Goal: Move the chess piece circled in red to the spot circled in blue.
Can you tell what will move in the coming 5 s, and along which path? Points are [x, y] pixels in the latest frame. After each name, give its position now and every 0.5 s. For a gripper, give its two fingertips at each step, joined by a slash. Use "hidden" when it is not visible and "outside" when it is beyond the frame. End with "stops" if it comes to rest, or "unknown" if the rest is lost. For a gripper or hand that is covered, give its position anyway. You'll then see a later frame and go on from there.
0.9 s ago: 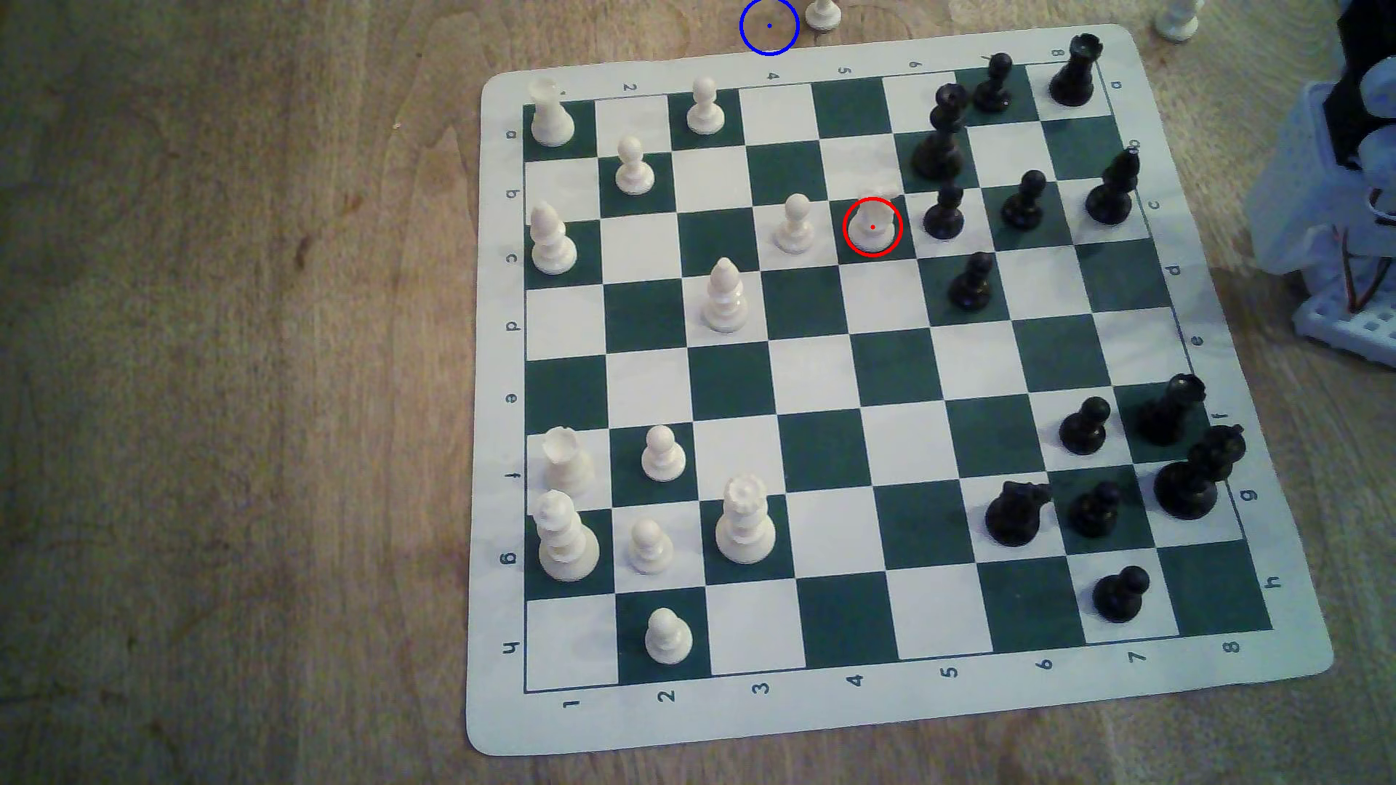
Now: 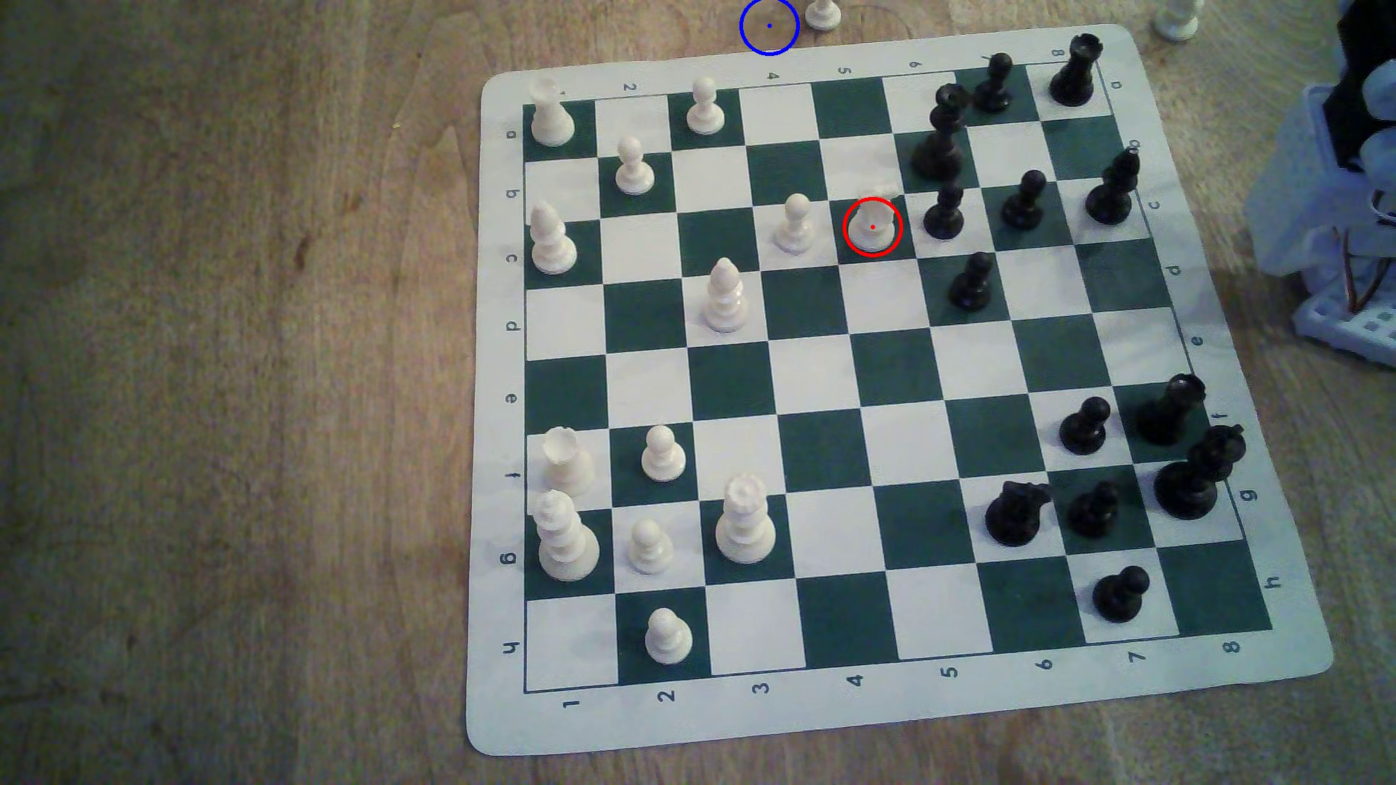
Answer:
white pawn: [872, 220] [872, 220] [872, 220] [872, 220] [872, 220] [872, 220] [872, 220] [872, 220] [872, 220] [872, 212] [866, 161]
gripper: outside outside outside [1007, 56]/[1008, 60] [904, 130]/[906, 145] [873, 165]/[879, 192] [841, 183]/[847, 215] [856, 187]/[860, 216] [859, 198]/[863, 222] [861, 207]/[862, 212] [870, 137]/[870, 142]

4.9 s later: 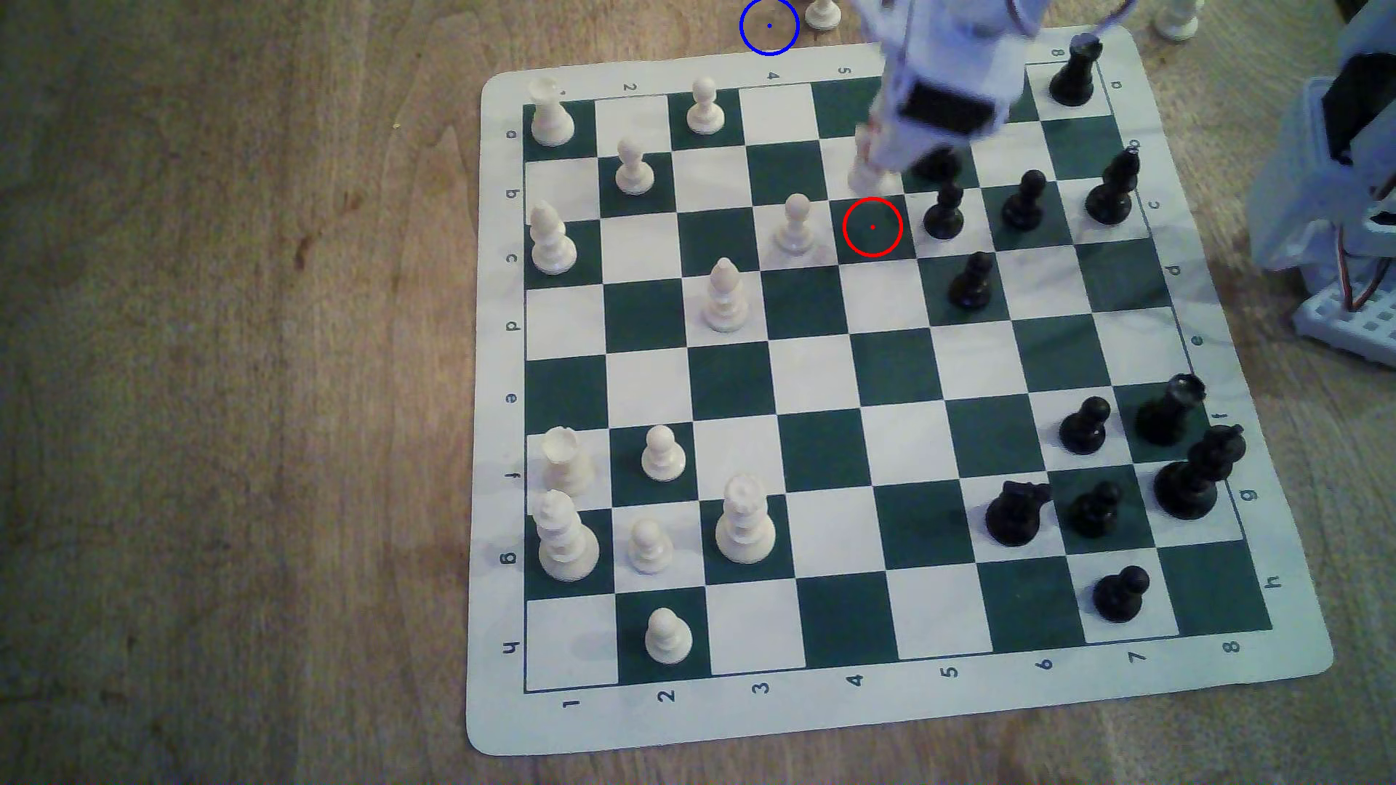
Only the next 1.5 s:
gripper: [867, 162]/[867, 167] outside outside outside

